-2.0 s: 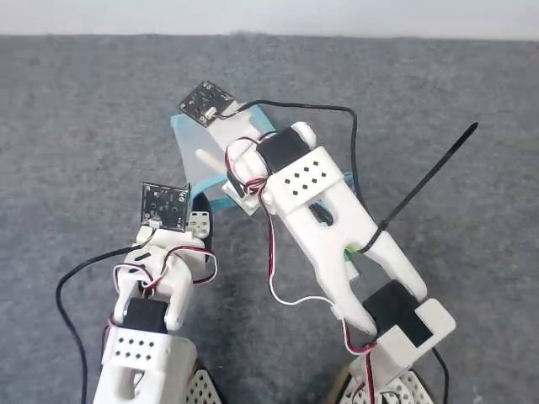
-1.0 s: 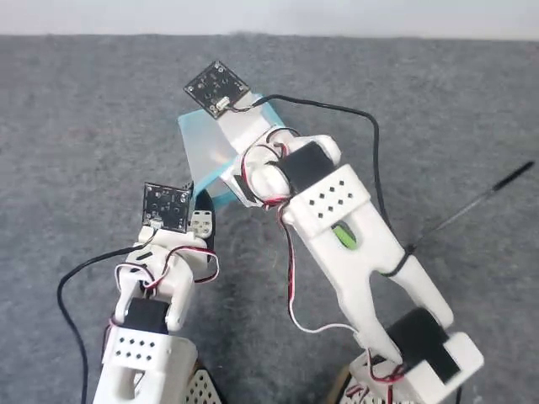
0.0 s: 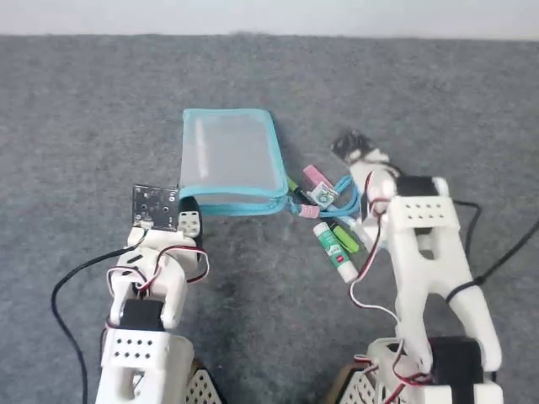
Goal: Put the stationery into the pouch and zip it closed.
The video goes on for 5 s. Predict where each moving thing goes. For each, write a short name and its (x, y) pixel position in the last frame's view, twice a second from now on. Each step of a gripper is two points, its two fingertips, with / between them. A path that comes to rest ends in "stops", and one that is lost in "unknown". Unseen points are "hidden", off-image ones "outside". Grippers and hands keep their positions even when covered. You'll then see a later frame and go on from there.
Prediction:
light blue pen: (357, 235) (357, 235) (357, 235) (357, 235) (357, 235) (356, 235) (354, 236) (361, 227) (373, 211) (360, 206) (342, 208)
right gripper: (358, 217)/(376, 210) (355, 235)/(373, 227) (361, 238)/(378, 230) (367, 240)/(384, 231) (346, 234)/(365, 225) (346, 235)/(365, 226) (350, 238)/(363, 230) (362, 233)/(371, 228) (377, 225)/(386, 221) (369, 226)/(378, 221) (354, 228)/(363, 222)

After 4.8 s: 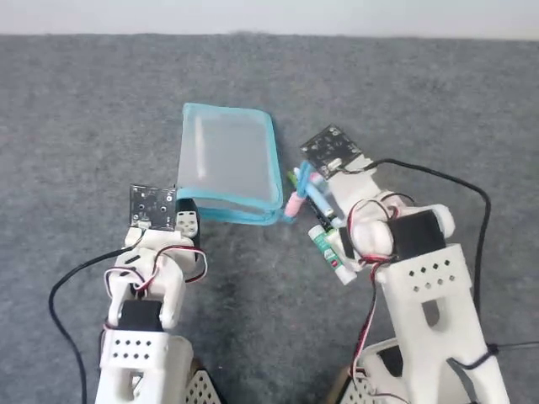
light blue pen: (329, 213) (361, 207) (382, 227) (356, 232) (322, 227) (329, 230) (288, 220) (273, 198) (258, 175) (247, 156) (248, 151)
right gripper: (344, 234)/(352, 227) (372, 226)/(380, 220) (396, 243)/(403, 236) (369, 244)/(375, 237) (322, 232)/(329, 225) (334, 240)/(341, 232) (301, 238)/(309, 229) (279, 219)/(290, 209) (258, 200)/(270, 189) (251, 189)/(266, 177) (296, 210)/(313, 197)

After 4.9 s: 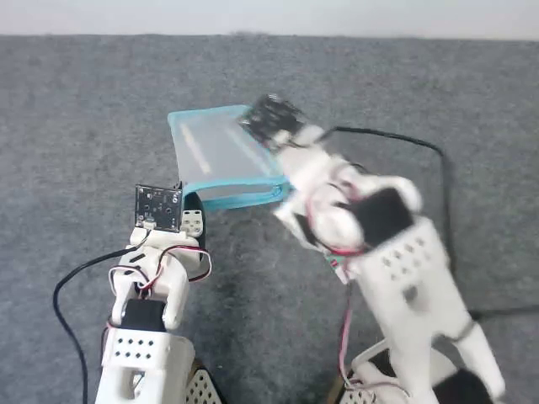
light blue pen: (248, 151) (247, 150) (247, 150) (247, 150) (247, 150) (247, 150) hidden hidden hidden (237, 140) (238, 141)
green and white glue stick: (332, 254) hidden hidden (327, 250) (307, 238) (267, 216) (243, 185) (229, 167) hidden (203, 133) (205, 132)
right gripper: (292, 203)/(309, 190) (309, 237)/(327, 225) (319, 259)/(339, 248) (323, 259)/(339, 250) (310, 252)/(323, 243) (275, 233)/(286, 222) (248, 201)/(260, 191) (231, 180)/(246, 169) (232, 173)/(251, 161) (272, 165)/(291, 155) (319, 167)/(339, 160)

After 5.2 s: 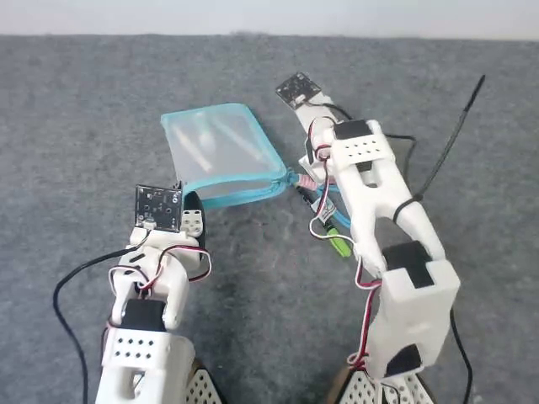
pink rectangular case: (330, 178) hidden hidden hidden hidden (365, 182) hidden (387, 169) (295, 196) (237, 226) (235, 205)
right gripper: (312, 174)/(331, 166) (318, 188)/(336, 175) (318, 183)/(334, 173) (333, 186)/(351, 176) (349, 189)/(367, 179) (362, 191)/(378, 181) (369, 190)/(382, 182) (381, 181)/(395, 176) (301, 209)/(309, 199) (245, 237)/(252, 226) (242, 213)/(253, 201)

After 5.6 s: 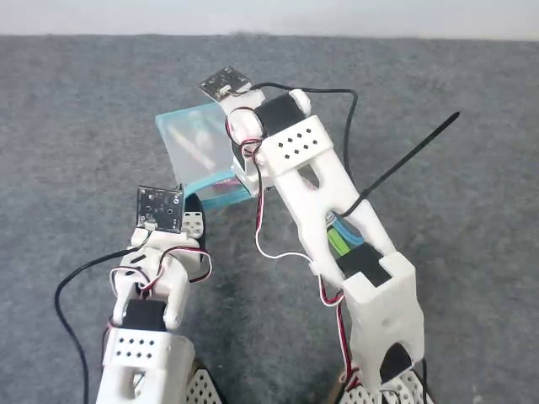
translucent zipper pouch with blue trim: (217, 155) (220, 156) (229, 167) (224, 174) (209, 175) (213, 170) (216, 167) (213, 168) stops
cream pen: (190, 147) (192, 149) (203, 155) (207, 158) (202, 157) (202, 154) (201, 152) (198, 153) stops
light blue pen: (232, 138) (233, 139) (242, 151) (242, 160) (234, 163) (232, 157) stops
green and white glue stick: (200, 131) (202, 132) (218, 140) (223, 144) (216, 143) (212, 139) (209, 137) stops
pink rectangular case: (233, 181) (232, 171) (243, 172) (244, 175) (230, 172) (233, 167) (234, 163) (231, 164) stops
left gripper: (181, 186)/(190, 192) (181, 186)/(190, 192) (179, 190)/(187, 196) (166, 194)/(175, 199) (149, 195)/(157, 200) (163, 195)/(171, 200) (172, 194)/(180, 199) (165, 194)/(173, 199) (158, 193)/(166, 199) stops
right gripper: (239, 184)/(254, 172) (250, 172)/(267, 160) (279, 196)/(296, 184) (291, 222)/(307, 210) (288, 236)/(305, 222) (288, 234)/(304, 221) (289, 232)/(306, 219) (301, 227)/(318, 215) (312, 221)/(330, 211) (317, 220)/(335, 210) (319, 221)/(336, 211)

